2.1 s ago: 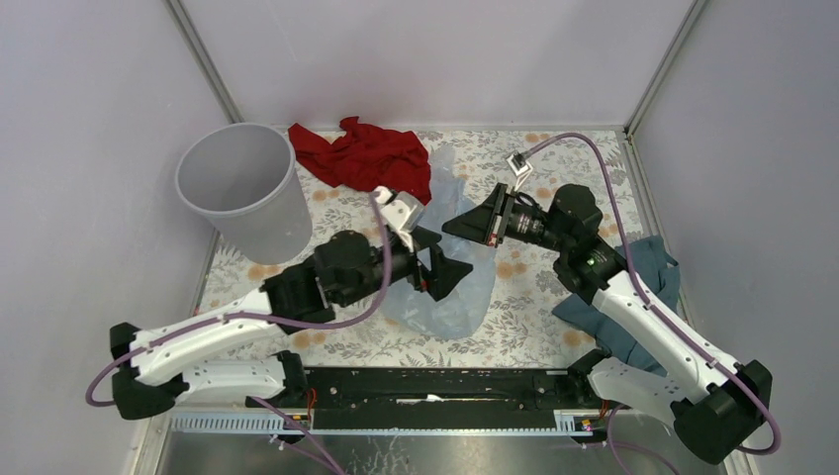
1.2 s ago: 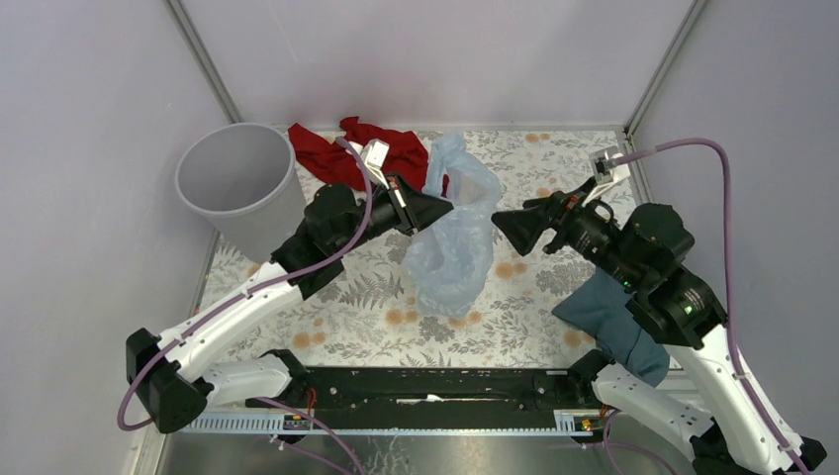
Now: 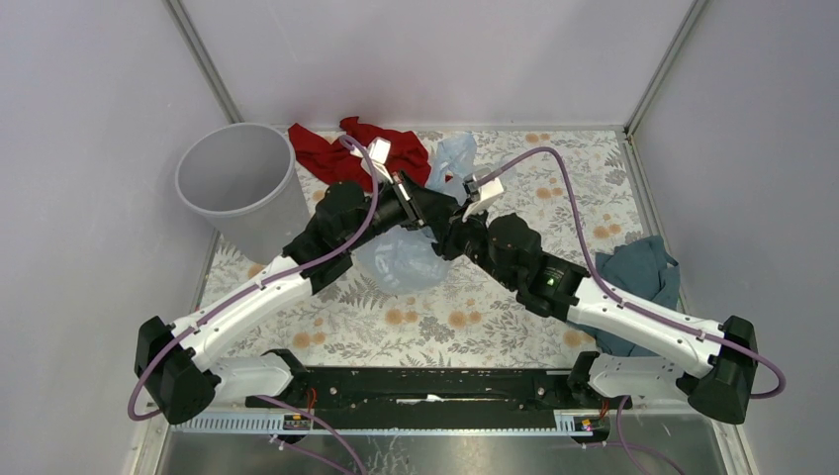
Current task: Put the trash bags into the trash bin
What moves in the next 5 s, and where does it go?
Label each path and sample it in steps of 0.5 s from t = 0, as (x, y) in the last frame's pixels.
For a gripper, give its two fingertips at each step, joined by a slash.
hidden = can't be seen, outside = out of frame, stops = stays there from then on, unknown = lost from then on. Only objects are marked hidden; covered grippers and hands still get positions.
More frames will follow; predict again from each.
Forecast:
light blue plastic trash bag: (416, 228) (457, 229) (497, 234) (505, 244) (509, 244) (520, 240) (545, 232) (573, 227) (545, 211) (413, 214) (415, 198)
grey trash bin: (245, 192) (245, 192) (245, 192) (245, 192) (247, 199) (286, 217) (372, 235) (397, 245) (404, 245) stops
robot's left gripper: (455, 200)/(457, 199) (382, 191)/(418, 193) (267, 167)/(312, 160) (278, 166)/(304, 164) (293, 171)/(295, 170) (329, 180)/(330, 180) (422, 237)/(423, 238) (445, 246)/(466, 260) (383, 215)/(421, 238) (286, 206)/(321, 219) (388, 230)/(414, 240)
robot's right gripper: (422, 222)/(427, 219) (461, 220)/(461, 220) (509, 228)/(509, 228) (517, 237)/(517, 237) (520, 235)/(520, 235) (527, 231)/(527, 231) (561, 214)/(561, 214) (583, 210)/(583, 210) (554, 171)/(554, 171) (444, 173)/(444, 173) (413, 181)/(413, 181)

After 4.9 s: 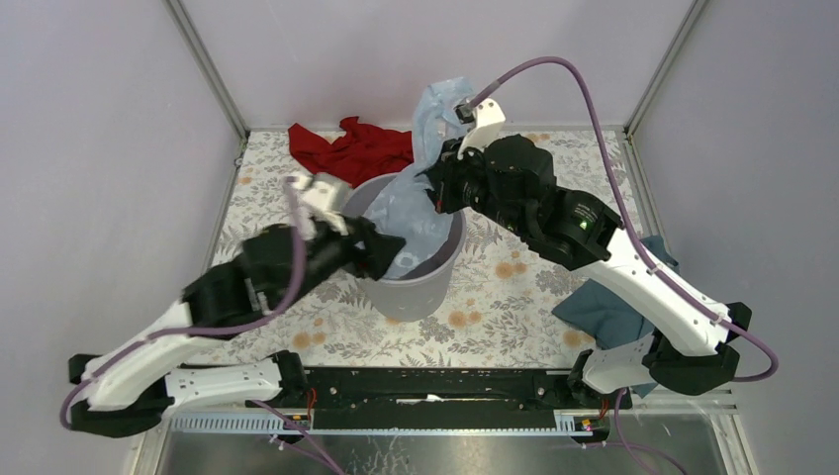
light blue plastic trash bag: (416, 197) (408, 205) (404, 214) (405, 215) (407, 217) (410, 222) (409, 223) (407, 224) (406, 228) stops
robot's left gripper: (378, 225)/(406, 238) (376, 243)/(410, 257) (346, 203)/(386, 202) (324, 216)/(367, 207) (356, 191)/(372, 187) (382, 204)/(382, 204) (400, 207)/(400, 207) (405, 209)/(405, 209) (363, 204)/(363, 204) (303, 228)/(303, 228) (297, 213)/(297, 213)
robot's right gripper: (418, 176)/(418, 176) (405, 225)/(405, 225) (398, 249)/(398, 249) (406, 258)/(406, 258) (408, 263)/(408, 263) (426, 271)/(449, 243) (418, 234)/(442, 218) (395, 231)/(407, 226) (445, 228)/(445, 228) (507, 238)/(507, 238) (528, 225)/(528, 225)

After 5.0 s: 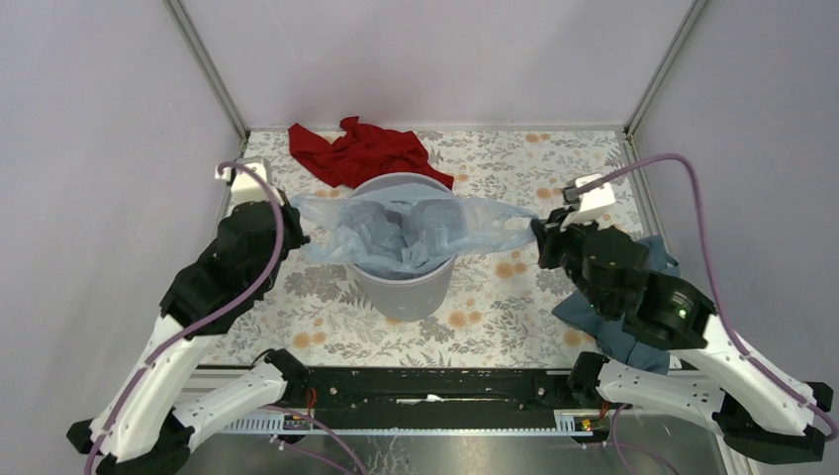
light blue plastic trash bag: (406, 231) (406, 235) (400, 233) (400, 232) (401, 230) (405, 227) (406, 228) (412, 235) (415, 241) stops
robot's left gripper: (295, 210)/(295, 210) (286, 230)/(286, 230) (315, 237)/(315, 237) (316, 237)/(316, 237) (298, 230)/(315, 226) (303, 271)/(327, 250) (338, 270)/(345, 260) (326, 278)/(326, 278) (334, 285)/(335, 284) (315, 290)/(340, 277) (295, 254)/(334, 246)
robot's right gripper: (534, 220)/(534, 220) (542, 234)/(544, 233) (481, 261)/(515, 261) (444, 251)/(470, 248) (470, 231)/(470, 231) (472, 225)/(472, 225) (476, 227)/(476, 227) (494, 258)/(494, 258) (483, 271)/(484, 271) (484, 269)/(518, 253) (478, 244)/(518, 225)

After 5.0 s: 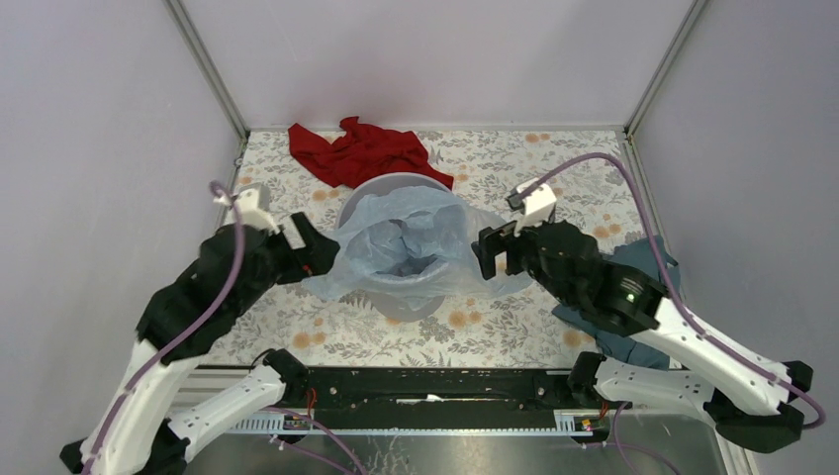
light blue plastic trash bag: (413, 247) (413, 247) (413, 246) (410, 242) (408, 236) (404, 232) (403, 240) (406, 241) (405, 243) (417, 246) (430, 246)
grey trash bin: (402, 245) (402, 245) (402, 245) (402, 245) (402, 245) (402, 245) (402, 245) (402, 245) (403, 246) (415, 247) (426, 247)
robot's left gripper: (298, 251)/(337, 243) (312, 237)/(353, 239) (328, 225)/(352, 226) (336, 212)/(352, 212) (332, 195)/(342, 195) (320, 186)/(327, 185) (335, 233)/(340, 231) (343, 246)/(347, 244) (350, 259)/(354, 257) (365, 267)/(367, 265) (374, 268)/(376, 267)
robot's right gripper: (474, 243)/(513, 224) (462, 221)/(502, 200) (466, 205)/(498, 188) (469, 193)/(475, 190) (459, 183)/(459, 183) (447, 172)/(448, 172) (443, 193)/(451, 192) (484, 198)/(515, 195) (476, 245)/(476, 245) (502, 251)/(504, 251) (515, 254)/(530, 256)

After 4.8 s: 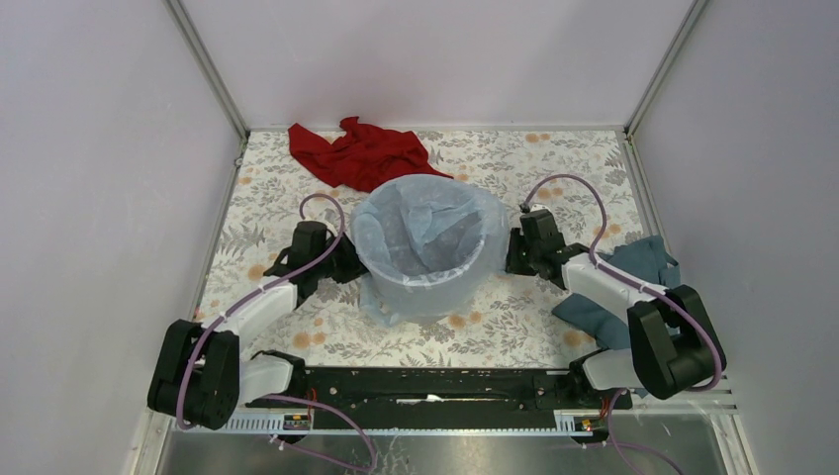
robot's left gripper: (373, 266)/(375, 265) (374, 275)/(376, 273) (371, 276)/(374, 274) (368, 277)/(372, 275) (369, 278)/(372, 276) (371, 279)/(375, 276) (375, 273)/(380, 269) (367, 261)/(379, 255) (349, 260)/(372, 251) (327, 247)/(358, 236) (309, 248)/(343, 235)
robot's right gripper: (506, 264)/(512, 264) (512, 178)/(553, 179) (430, 205)/(446, 198) (432, 239)/(451, 229) (427, 225)/(462, 210) (399, 260)/(432, 241) (400, 277)/(431, 262) (402, 280)/(432, 263) (400, 281)/(430, 265) (395, 281)/(426, 266) (389, 248)/(423, 234)

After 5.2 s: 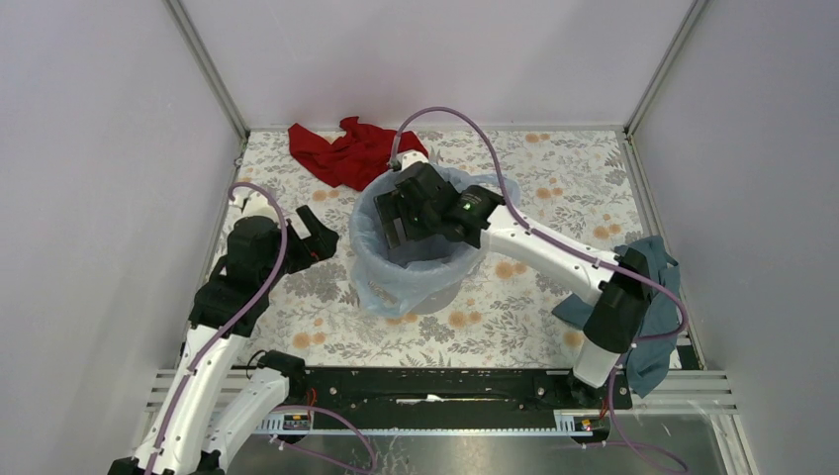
light blue plastic trash bag: (422, 236) (422, 236) (423, 236) (420, 237) (416, 241) (420, 244) (422, 244) (386, 234) (327, 211) (279, 186) (279, 184)
grey trash bin: (418, 239) (418, 239) (418, 239) (418, 239) (417, 242) (418, 246) (422, 245) (387, 236) (325, 216) (275, 197) (275, 197)
robot's left gripper: (300, 247)/(335, 234) (300, 239)/(335, 226) (347, 219)/(372, 211) (359, 231)/(374, 225) (361, 228)/(372, 223) (349, 231)/(368, 225) (322, 217)/(356, 210) (302, 205)/(337, 200) (271, 207)/(309, 202) (269, 213)/(307, 209) (256, 198)/(294, 194)
robot's right gripper: (388, 235)/(424, 221) (446, 182)/(488, 170) (506, 203)/(533, 208) (498, 213)/(498, 213) (476, 228)/(475, 234) (491, 222)/(511, 231) (503, 254)/(534, 259) (445, 266)/(469, 274) (340, 224)/(362, 242) (338, 238)/(366, 246) (426, 233)/(461, 220)

